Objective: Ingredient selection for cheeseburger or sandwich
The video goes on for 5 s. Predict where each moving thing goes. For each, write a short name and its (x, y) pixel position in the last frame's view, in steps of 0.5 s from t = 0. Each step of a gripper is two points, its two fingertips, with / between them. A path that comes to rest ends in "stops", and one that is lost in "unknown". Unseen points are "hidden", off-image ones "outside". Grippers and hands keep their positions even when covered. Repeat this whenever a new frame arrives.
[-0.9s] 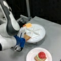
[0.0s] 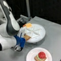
toy bread slice: (26, 37) (25, 37) (25, 35) (24, 32) (24, 31) (24, 32) (26, 33) (28, 33) (30, 34) (32, 37) (33, 41)
gripper: (23, 40)/(25, 35) (24, 38)/(24, 36) (23, 37)/(23, 36) (22, 33)/(22, 32) (22, 31)/(22, 30) (22, 32)/(23, 31) (24, 32)/(24, 31) (25, 32)/(26, 31) (28, 33)/(28, 32) (30, 37)/(31, 36) (31, 41)/(32, 40)

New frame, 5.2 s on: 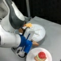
toy bread slice: (33, 43) (35, 48) (39, 50) (40, 52) (39, 54) (41, 54) (41, 55) (44, 54) (46, 54) (47, 54) (47, 54)
gripper: (31, 42)/(32, 41) (33, 48)/(34, 47) (37, 50)/(37, 49) (38, 51)/(39, 50) (37, 53)/(38, 52) (39, 54)/(39, 53) (39, 54)/(40, 53) (38, 57)/(41, 51) (38, 58)/(41, 50) (36, 57)/(39, 48) (31, 53)/(36, 44)

